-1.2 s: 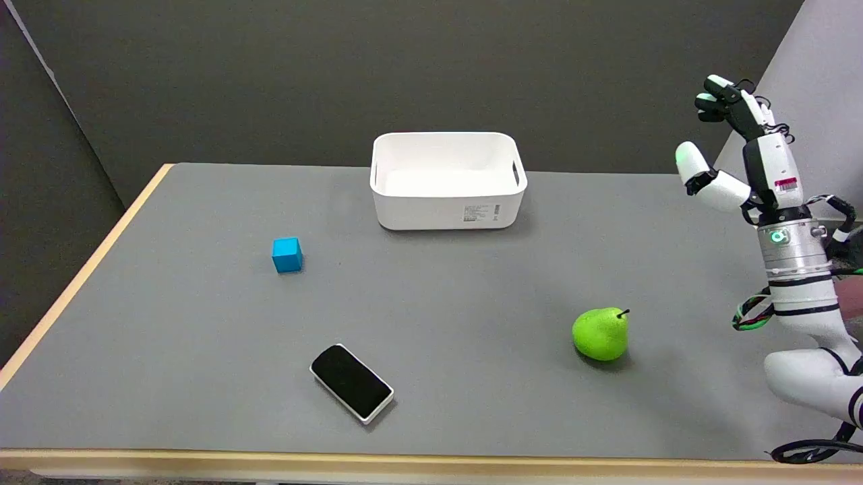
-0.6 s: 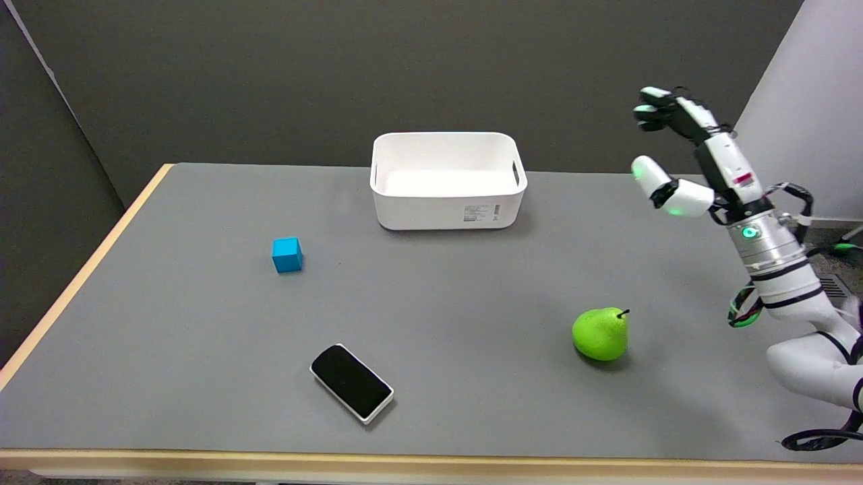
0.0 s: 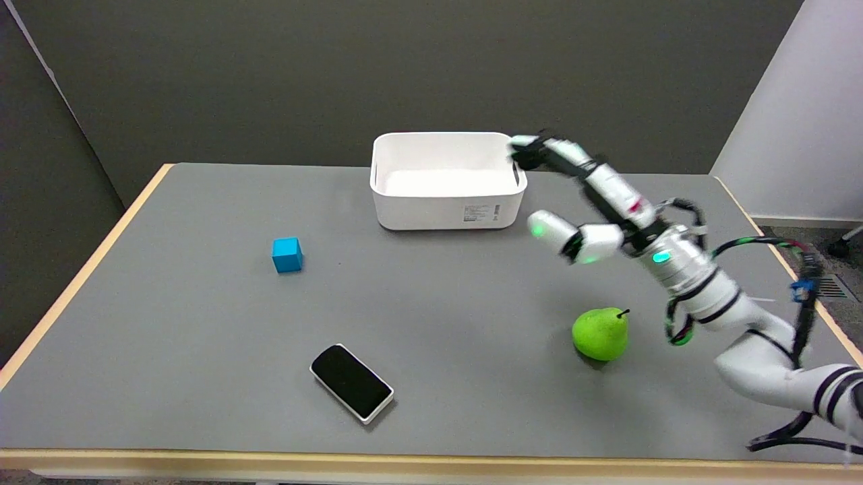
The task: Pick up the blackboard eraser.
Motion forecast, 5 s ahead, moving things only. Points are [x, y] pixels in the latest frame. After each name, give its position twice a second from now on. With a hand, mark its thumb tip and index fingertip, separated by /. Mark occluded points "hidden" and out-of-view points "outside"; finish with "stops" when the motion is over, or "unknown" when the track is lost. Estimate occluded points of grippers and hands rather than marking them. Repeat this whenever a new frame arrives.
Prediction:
green pear: [600, 334] [600, 342] [608, 360] [614, 371] [601, 379] stops
white five-fingered robot hand: [534, 220]/[512, 148] [433, 310]/[409, 229] [382, 359]/[362, 272] [364, 348]/[353, 261] [356, 307]/[355, 225] [301, 315]/[314, 236] [294, 348]/[318, 265] [299, 379]/[328, 280] [305, 387]/[336, 292] [310, 395]/[344, 304] [316, 403]/[352, 317]

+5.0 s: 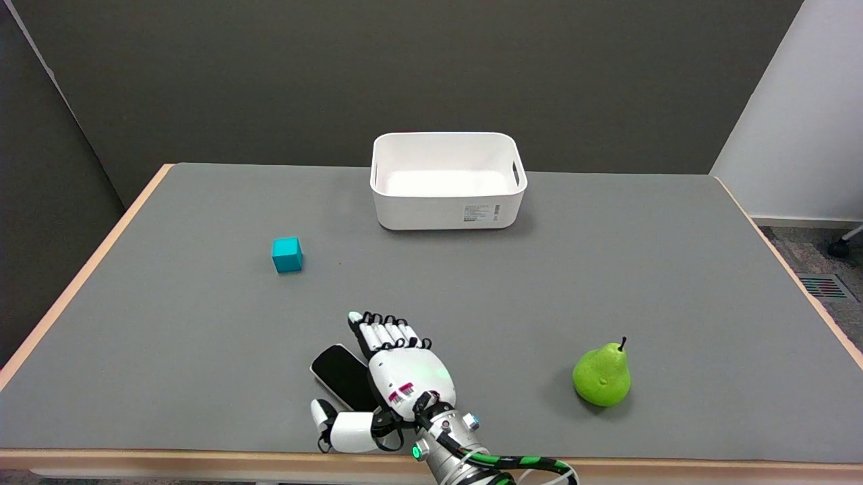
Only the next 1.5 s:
white five-fingered robot hand: [316, 403]/[352, 317] [324, 408]/[359, 323] [329, 413]/[353, 331] [341, 414]/[348, 337]

